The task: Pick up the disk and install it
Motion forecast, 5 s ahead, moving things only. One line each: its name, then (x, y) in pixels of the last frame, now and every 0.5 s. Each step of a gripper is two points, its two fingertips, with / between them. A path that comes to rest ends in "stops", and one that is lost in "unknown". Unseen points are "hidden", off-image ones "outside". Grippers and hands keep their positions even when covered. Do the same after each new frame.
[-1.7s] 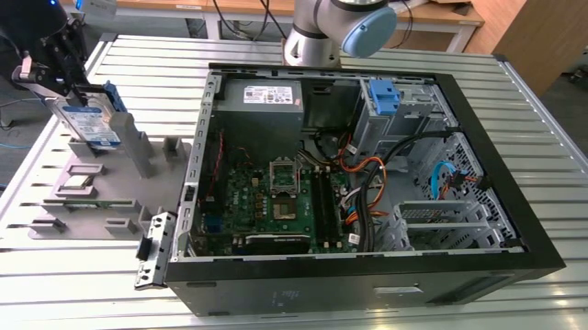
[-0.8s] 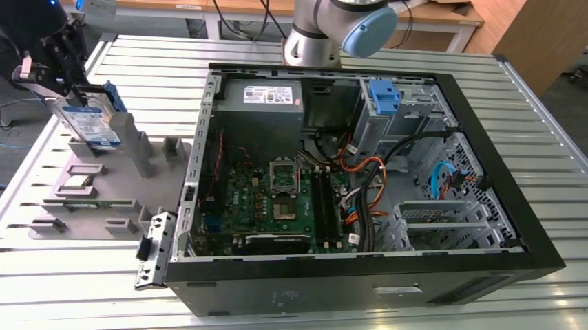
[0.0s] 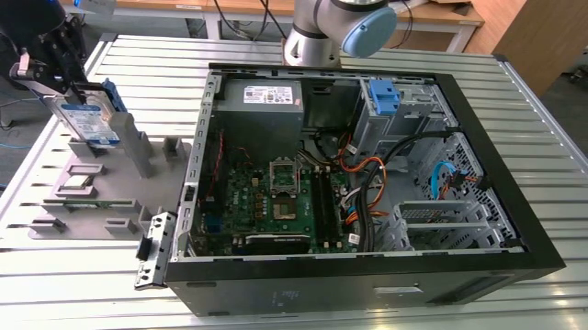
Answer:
hard disk in blue caddy: (95, 118) (92, 114) (90, 110) (88, 107) (87, 105) (87, 105) (87, 105) (86, 103) (84, 100) (82, 96) (78, 90)
gripper: (84, 103)/(78, 115) (82, 99)/(76, 111) (79, 95)/(72, 107) (76, 91)/(70, 103) (76, 91)/(70, 103) (76, 91)/(70, 103) (76, 91)/(70, 103) (76, 90)/(70, 102) (73, 86)/(67, 98) (69, 80)/(62, 92) (64, 73)/(58, 85)

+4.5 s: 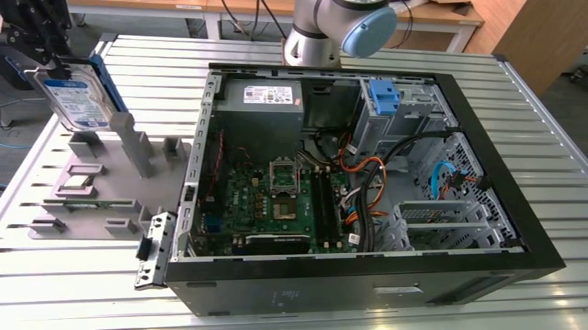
hard disk in blue caddy: (82, 96) (78, 90) (74, 84) (69, 75) (64, 67) (59, 58) (53, 49) (48, 40) (43, 32) (41, 28) (39, 23)
gripper: (69, 80)/(62, 92) (64, 73)/(58, 85) (59, 65)/(52, 77) (53, 56)/(45, 68) (47, 47)/(39, 59) (41, 37)/(32, 49) (35, 28)/(25, 40) (28, 18)/(18, 30) (22, 8)/(12, 20) (17, 0)/(7, 12) outside/(1, 5)

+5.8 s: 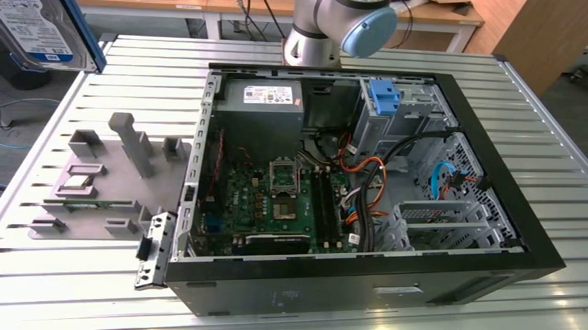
hard disk in blue caddy: (35, 16) (39, 16) (40, 16) (41, 16) (43, 17) (44, 17) stops
gripper: outside/(1, 2) outside/(8, 2) outside/(10, 2) outside/(10, 2) outside/(12, 2) outside/(13, 2) stops

